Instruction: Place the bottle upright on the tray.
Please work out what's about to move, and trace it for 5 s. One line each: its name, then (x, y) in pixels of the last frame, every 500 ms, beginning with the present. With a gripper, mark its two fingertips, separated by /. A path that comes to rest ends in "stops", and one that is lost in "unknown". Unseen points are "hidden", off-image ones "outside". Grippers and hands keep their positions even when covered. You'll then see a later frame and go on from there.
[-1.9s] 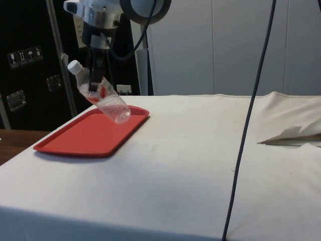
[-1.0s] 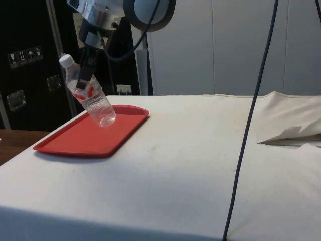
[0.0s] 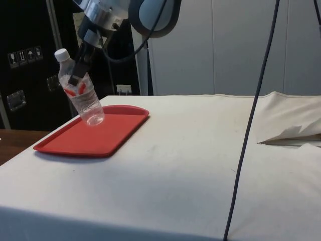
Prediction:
clear plastic bottle: (81, 89) (77, 88) (77, 88) (79, 88) (83, 87) (86, 87) (86, 88) (89, 91) (96, 94) (104, 96) (109, 98)
black robot gripper: (72, 84)/(81, 78) (69, 82)/(78, 76) (70, 82)/(79, 76) (72, 81)/(82, 75) (76, 80)/(85, 75) (80, 80)/(89, 74) (80, 80)/(90, 75) (83, 82)/(92, 77) (90, 86)/(99, 81) (98, 90)/(106, 84) (103, 91)/(110, 86)

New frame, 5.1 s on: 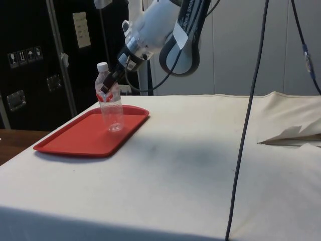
black robot gripper: (103, 91)/(111, 86) (104, 92)/(111, 87) (104, 92)/(111, 87) (103, 93)/(112, 87) (102, 94)/(114, 86) (102, 94)/(115, 85) (104, 95)/(118, 86) (110, 95)/(123, 86) (119, 96)/(129, 87) (124, 94)/(134, 86) (125, 93)/(135, 84)

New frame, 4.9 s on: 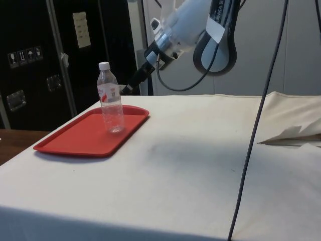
black robot gripper: (125, 93)/(135, 84) (125, 93)/(135, 84) (125, 93)/(135, 84) (125, 93)/(135, 84) (125, 93)/(135, 84) (125, 93)/(135, 84) (127, 95)/(137, 86) (132, 99)/(142, 90) (138, 104)/(147, 94) (145, 107)/(154, 96) (152, 109)/(162, 97)

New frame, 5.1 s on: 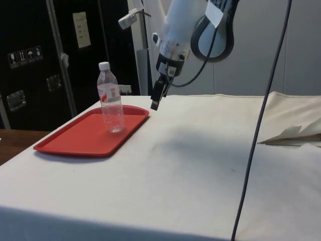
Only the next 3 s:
black robot gripper: (154, 109)/(164, 97) (163, 110)/(173, 97) (172, 110)/(181, 97) (174, 107)/(183, 94) (177, 97)/(186, 85) (181, 85)/(191, 74) (186, 74)/(196, 63)

